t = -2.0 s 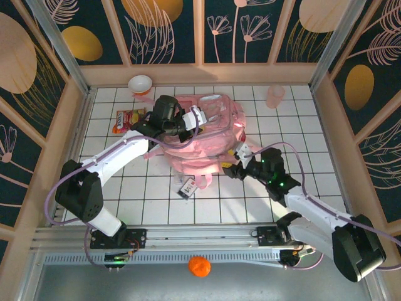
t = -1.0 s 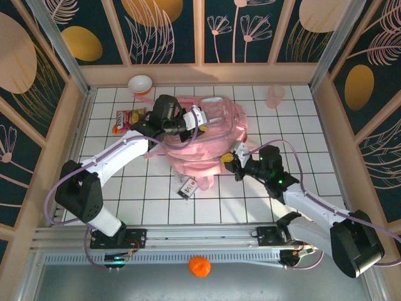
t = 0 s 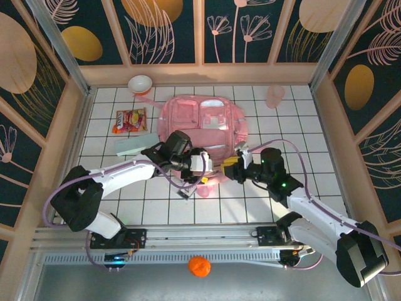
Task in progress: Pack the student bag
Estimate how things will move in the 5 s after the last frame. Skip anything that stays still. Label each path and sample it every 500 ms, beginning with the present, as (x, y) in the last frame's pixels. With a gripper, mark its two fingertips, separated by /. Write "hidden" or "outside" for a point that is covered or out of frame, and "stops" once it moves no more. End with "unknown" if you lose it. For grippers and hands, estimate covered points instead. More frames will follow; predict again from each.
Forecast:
robot's left gripper: (207, 159)/(206, 178) (206, 171)/(206, 171) (203, 163)/(203, 164) (202, 166)/(202, 167) (203, 166)/(203, 166) (202, 166)/(203, 166) (202, 165)/(202, 165) (199, 162)/(199, 162) (216, 149)/(216, 169) (214, 161)/(214, 168) (209, 163)/(209, 164)
robot's right gripper: (221, 166)/(224, 163) (225, 164)/(231, 162) (221, 164)/(230, 164) (213, 163)/(222, 164) (213, 164)/(216, 164) (211, 166)/(213, 165) (212, 164)/(212, 164) (229, 162)/(229, 162) (218, 167)/(218, 167) (218, 167)/(218, 167) (236, 158)/(236, 158)

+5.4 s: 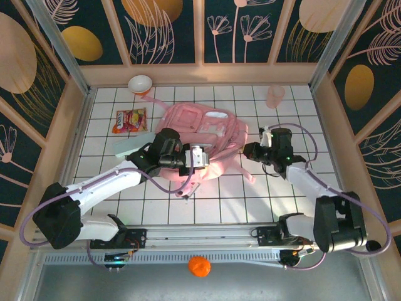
robot's left gripper: (208, 161)/(208, 162) (209, 136)/(213, 154) (196, 139)/(197, 159) (196, 145)/(195, 162) (194, 141)/(194, 141) (193, 140)/(193, 140) (192, 144)/(192, 144) (191, 144)/(191, 144) (191, 143)/(191, 143) (191, 143)/(191, 143) (191, 139)/(191, 139)
robot's right gripper: (244, 149)/(244, 149) (244, 137)/(252, 140) (247, 137)/(255, 138) (242, 139)/(250, 139) (240, 141)/(248, 139) (230, 143)/(237, 134) (229, 148)/(231, 138) (227, 147)/(228, 138) (226, 152)/(226, 146) (225, 147)/(226, 146) (227, 143)/(227, 143)

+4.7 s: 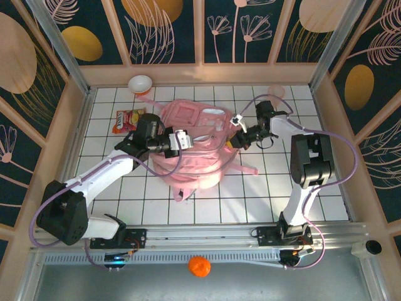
pink backpack: (194, 144) (197, 140) (203, 137) (209, 134) (211, 135) (209, 135) (207, 139) stops
robot's left gripper: (190, 141)/(190, 141) (193, 137)/(193, 137) (201, 133)/(201, 133) (212, 122)/(212, 122) (212, 129)/(212, 129) (210, 131)/(210, 131) (205, 139)/(205, 139) (206, 141)/(206, 141) (207, 141)/(207, 141) (207, 142)/(207, 142) (203, 129)/(207, 137)
robot's right gripper: (227, 144)/(227, 144) (227, 144)/(227, 144) (223, 149)/(223, 148) (227, 140)/(227, 140) (228, 147)/(228, 147) (223, 149)/(225, 150) (236, 142)/(241, 150) (227, 137)/(230, 146) (227, 140)/(232, 151) (225, 138)/(227, 144) (227, 141)/(227, 141)

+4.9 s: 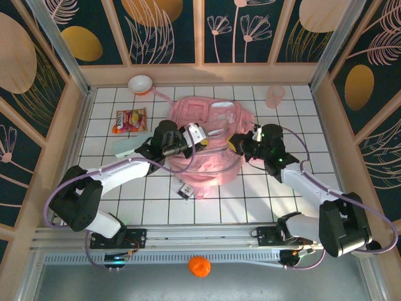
pink backpack: (208, 139) (208, 139) (207, 138) (207, 138) (208, 139) (214, 141) (221, 142) (223, 143) (224, 143) (222, 142) (219, 141)
robot's left gripper: (204, 134)/(207, 139) (191, 118)/(200, 124) (200, 153)/(210, 156) (205, 160)/(213, 162) (206, 159)/(206, 159) (188, 155)/(188, 155) (188, 153)/(188, 153) (192, 154)/(192, 154) (194, 153)/(194, 153) (196, 154)/(196, 154) (191, 153)/(191, 153)
robot's right gripper: (227, 140)/(227, 141) (222, 142)/(223, 142) (218, 143)/(218, 143) (217, 143)/(217, 143) (216, 143)/(217, 143) (228, 140)/(228, 141) (242, 132)/(245, 139) (241, 148)/(243, 158) (210, 147)/(213, 158) (213, 140)/(214, 149) (219, 143)/(219, 143)

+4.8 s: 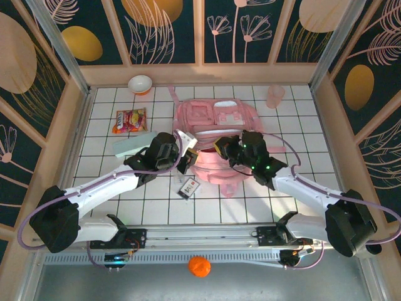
pink backpack: (219, 140) (219, 142) (218, 144) (218, 146) (218, 146) (217, 145) (218, 147) (219, 149) (218, 152) stops
small ID card tag: (188, 188) (188, 188) (188, 188) (188, 188) (187, 189) (187, 190) (187, 190) (186, 190) (181, 191) (173, 190) (171, 190)
robot's left gripper: (196, 154)/(196, 154) (184, 147)/(184, 147) (173, 132)/(180, 135) (182, 125)/(191, 143) (200, 132)/(201, 136) (195, 131)/(195, 131) (197, 132)/(197, 132) (197, 132)/(197, 132) (192, 108)/(198, 117) (158, 101)/(176, 103) (128, 134)/(141, 121)
robot's right gripper: (215, 143)/(215, 143) (222, 141)/(222, 141) (222, 137)/(222, 137) (217, 133)/(217, 133) (217, 132)/(217, 134) (223, 129)/(232, 129) (215, 139)/(226, 122) (215, 133)/(218, 124) (218, 128)/(219, 126) stops

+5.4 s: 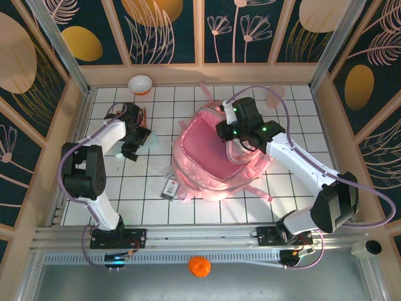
light blue pencil case: (135, 144) (135, 144) (135, 144) (135, 143) (135, 142) (135, 145) (141, 144) (157, 138) (174, 134) (195, 141) (212, 147)
robot's left gripper: (137, 156)/(146, 140) (137, 153)/(143, 134) (135, 155)/(139, 136) (135, 151)/(139, 135) (130, 152)/(133, 133) (129, 155)/(132, 137) (129, 156)/(132, 144) (140, 149)/(143, 136) (166, 136)/(174, 124) (187, 145)/(199, 134) (186, 149)/(197, 140)

